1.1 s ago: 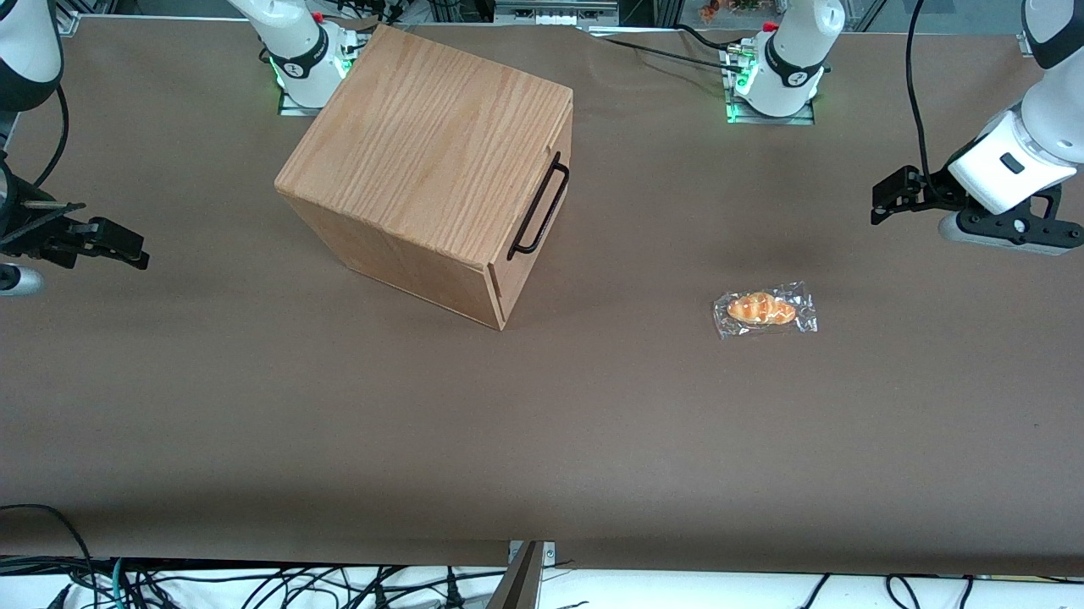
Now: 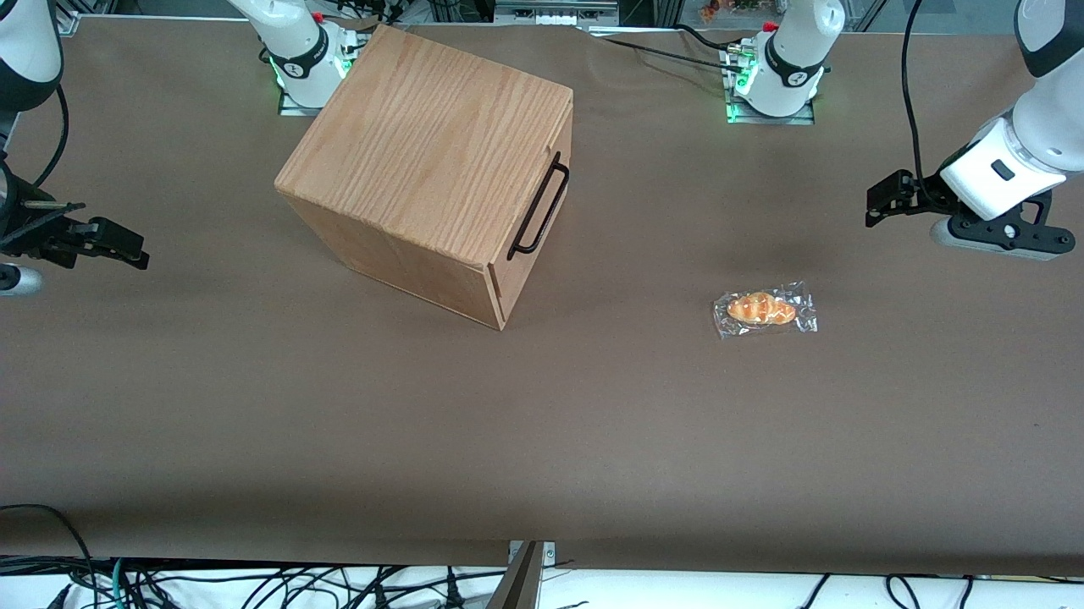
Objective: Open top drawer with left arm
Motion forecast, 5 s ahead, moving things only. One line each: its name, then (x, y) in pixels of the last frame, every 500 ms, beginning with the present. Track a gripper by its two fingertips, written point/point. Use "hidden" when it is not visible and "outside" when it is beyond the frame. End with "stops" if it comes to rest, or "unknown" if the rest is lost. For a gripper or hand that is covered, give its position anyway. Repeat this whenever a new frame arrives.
wooden top drawer with black handle: (449, 176) (449, 176) (449, 176) (449, 176) (449, 176) (449, 176) (449, 176) (449, 176) (455, 178) (480, 187) (505, 195)
gripper: (870, 220)/(935, 230) (867, 217)/(932, 228) (853, 211)/(917, 223) (788, 198)/(848, 214) (685, 189)/(739, 211) (583, 195)/(633, 219) (546, 201)/(593, 227) (539, 205)/(584, 230) (545, 207)/(589, 232) (565, 215)/(609, 238) (610, 232)/(655, 255)

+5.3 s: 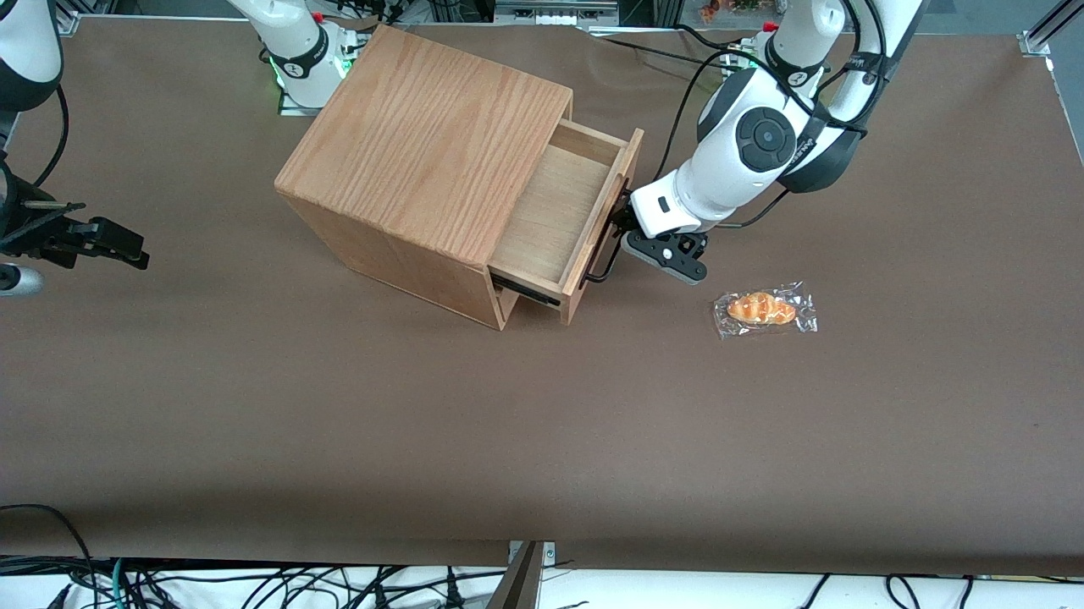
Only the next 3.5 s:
wooden top drawer with black handle: (518, 200) (535, 206) (552, 212) (561, 215) stops
gripper: (618, 234)/(662, 257) (631, 239)/(676, 261) (651, 244)/(696, 267) (656, 246)/(701, 268) (664, 232)/(710, 254) (716, 216)/(767, 237) (843, 239)/(911, 251) (901, 215)/(973, 220)

